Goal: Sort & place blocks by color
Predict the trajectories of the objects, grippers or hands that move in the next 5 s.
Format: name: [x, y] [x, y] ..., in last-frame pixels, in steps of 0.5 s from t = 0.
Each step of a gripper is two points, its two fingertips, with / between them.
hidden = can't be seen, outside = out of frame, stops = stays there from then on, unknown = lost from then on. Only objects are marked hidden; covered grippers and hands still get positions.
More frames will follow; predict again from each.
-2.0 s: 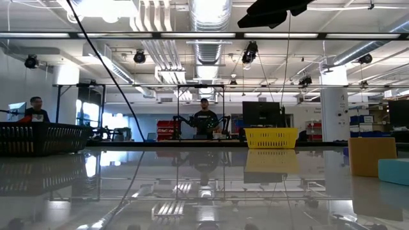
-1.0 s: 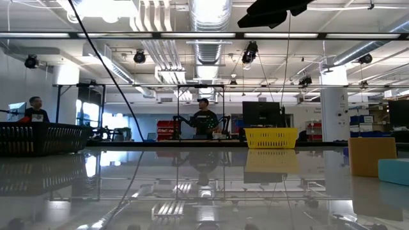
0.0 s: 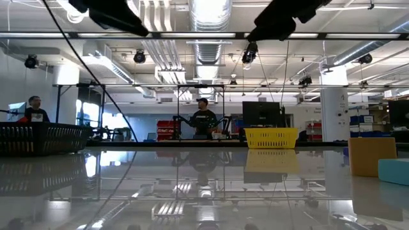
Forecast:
purple block: [367, 152] [367, 152] [367, 152] [367, 152] [367, 152] hidden [351, 130] [298, 97] [270, 97] [268, 118] hidden
robot's left gripper: [146, 33]/[140, 24] [131, 41]/[130, 34] [132, 45]/[132, 38] stops
robot's right gripper: [254, 23]/[247, 38] [317, 86]/[311, 91] [391, 122]/[370, 123] [383, 143]/[363, 140] [364, 153]/[350, 149] [361, 158]/[354, 156] [339, 141]/[334, 140] [281, 90]/[279, 91] [259, 98]/[259, 97] [258, 121]/[258, 120] [259, 125]/[260, 124]

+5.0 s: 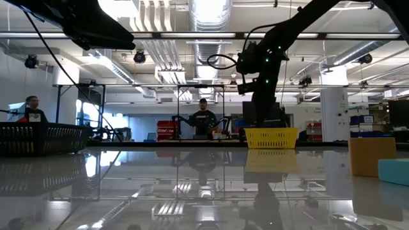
robot's right gripper: [259, 125]/[260, 124] [258, 123]/[260, 121] [250, 91]/[251, 92] [238, 75]/[236, 78] [237, 76]/[235, 79] [243, 90]/[241, 93] [246, 89]/[243, 91] [257, 85]/[255, 87] [297, 77]/[293, 80] [346, 74]/[340, 78] [346, 76]/[338, 79]

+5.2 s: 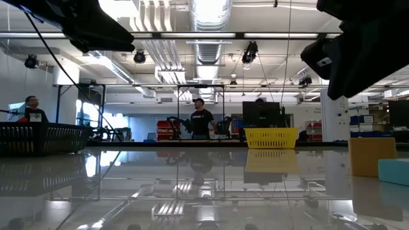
orange block: [373, 157] [373, 157] [373, 157] [373, 157] [373, 157] [373, 157] [373, 157] [340, 137] [300, 111] [261, 77] hidden
robot's left gripper: [132, 47]/[132, 39] [132, 46]/[133, 39] [132, 47]/[133, 40] [132, 47]/[133, 40] [132, 47]/[133, 40] [132, 47]/[133, 40] [132, 47]/[133, 40] [132, 47]/[133, 41] [132, 47]/[133, 41] [156, 28]/[159, 18] [176, 24]/[181, 12]
robot's right gripper: [344, 93]/[334, 95] [336, 80]/[306, 85] [374, 122]/[331, 119] [387, 136]/[340, 130] outside/[362, 124] [399, 114]/[338, 113] [402, 148]/[339, 139] [381, 158]/[331, 149] [337, 135]/[315, 133] [222, 25]/[217, 28] outside

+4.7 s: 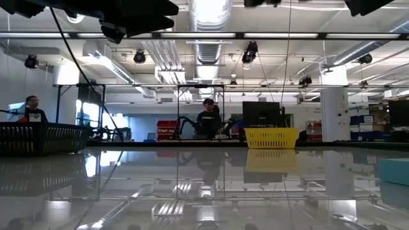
orange block: hidden hidden hidden hidden hidden hidden hidden hidden hidden [184, 42] [106, 78]
robot's left gripper: [169, 24]/[174, 13] [176, 22]/[181, 10] [176, 22]/[181, 9] [176, 21]/[182, 8] outside outside outside outside outside [181, 38]/[188, 35] [47, 98]/[58, 101]

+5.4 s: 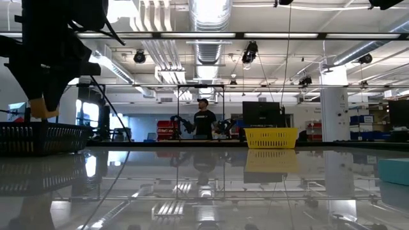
teal block: [400, 172] [400, 172] [400, 172] [400, 172] [400, 172] [400, 172] [400, 172] [390, 170] [366, 166] [352, 163] [352, 163]
robot's left gripper: [37, 100]/[49, 104] [31, 103]/[44, 107] [25, 105]/[43, 112] [60, 94]/[76, 97] [129, 61]/[139, 55] [158, 35]/[167, 30] [167, 31]/[175, 26] stops
robot's right gripper: outside outside outside outside outside/[257, 9] outside [392, 53]/[348, 70] outside/[405, 127] [360, 155]/[360, 155] [368, 151]/[360, 150] [375, 157]/[330, 147]

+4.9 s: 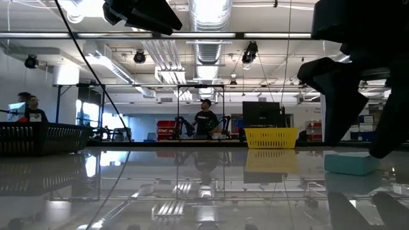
teal block: [352, 163] [348, 159] [330, 141] hidden hidden hidden hidden hidden hidden hidden hidden
robot's left gripper: [169, 31]/[177, 27] [169, 31]/[178, 26] [173, 30]/[182, 25] outside outside outside outside outside outside outside [37, 56]/[45, 51]
robot's right gripper: [372, 155]/[332, 147] [376, 181]/[331, 166] [338, 152]/[319, 147] [244, 11]/[238, 17] outside outside outside outside outside outside outside

